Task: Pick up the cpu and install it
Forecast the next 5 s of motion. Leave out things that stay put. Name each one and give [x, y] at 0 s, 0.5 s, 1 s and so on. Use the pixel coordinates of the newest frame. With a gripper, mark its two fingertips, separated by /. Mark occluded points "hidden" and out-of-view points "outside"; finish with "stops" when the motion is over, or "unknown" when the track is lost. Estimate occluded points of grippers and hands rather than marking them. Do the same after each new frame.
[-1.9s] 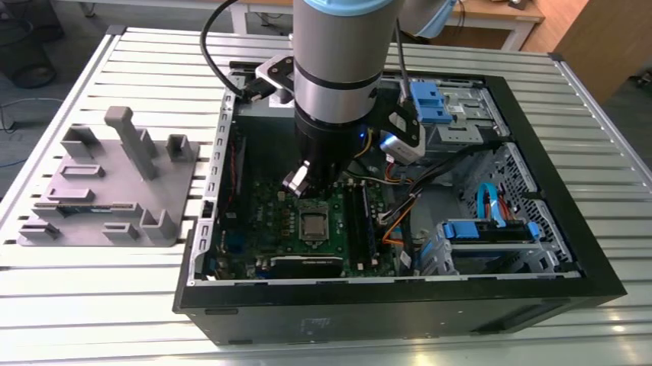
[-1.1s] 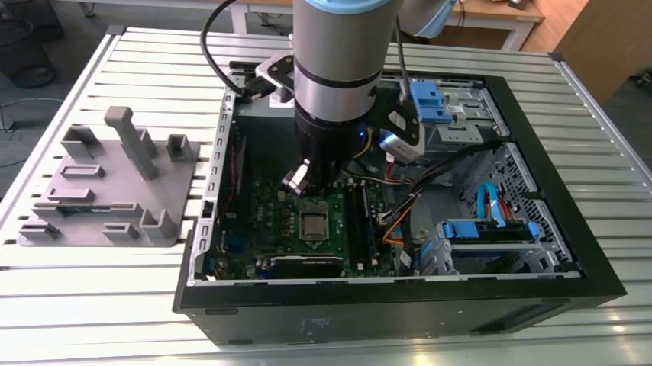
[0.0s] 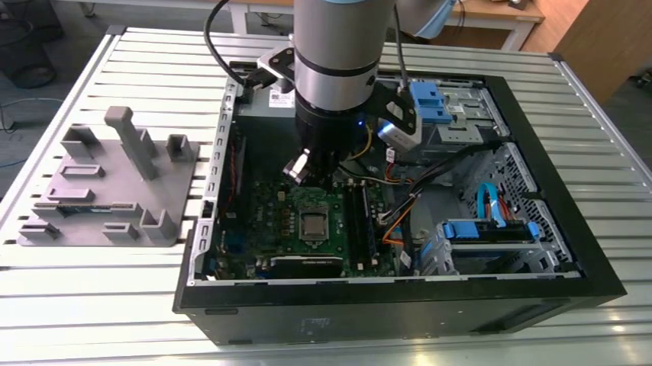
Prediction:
gripper: [329, 195]/[328, 197] [329, 191]/[328, 192] [331, 187]/[329, 188] [333, 183]/[331, 185] [335, 181]/[333, 182] [338, 178]/[336, 180] stops

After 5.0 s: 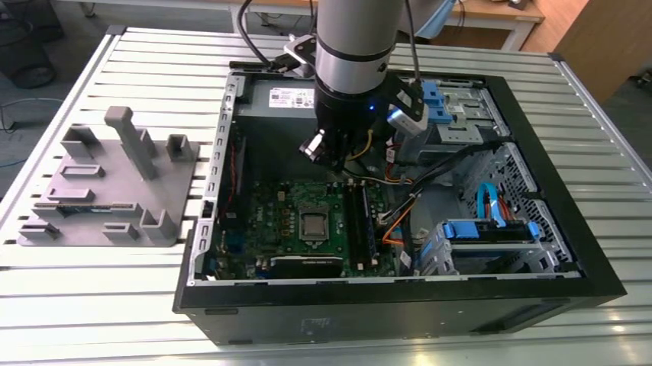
gripper: [342, 179]/[340, 180] [342, 179]/[340, 180] [342, 179]/[340, 180] [341, 182]/[340, 183] [342, 188]/[340, 189] [343, 193]/[341, 195] [343, 196]/[341, 197] [342, 199]/[341, 200] stops

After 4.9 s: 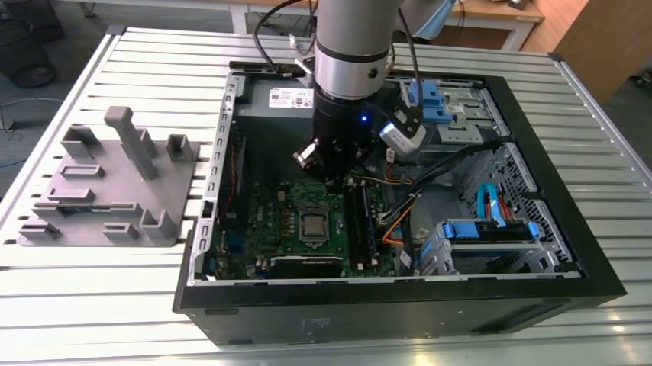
gripper: [341, 203]/[340, 204] [341, 203]/[340, 204] [341, 205]/[339, 206] [341, 207]/[339, 208] [341, 210]/[339, 211] [341, 212]/[339, 213] [341, 213]/[339, 214] stops

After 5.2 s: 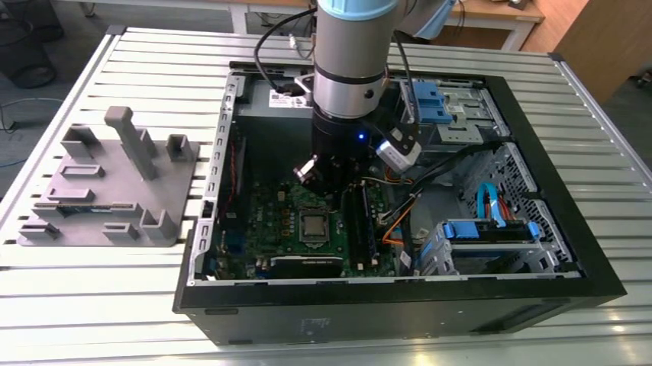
gripper: [341, 218]/[339, 219] [341, 219]/[339, 220] [341, 222]/[340, 223] [342, 225]/[340, 226] [341, 228]/[339, 229] [341, 231]/[339, 232] stops

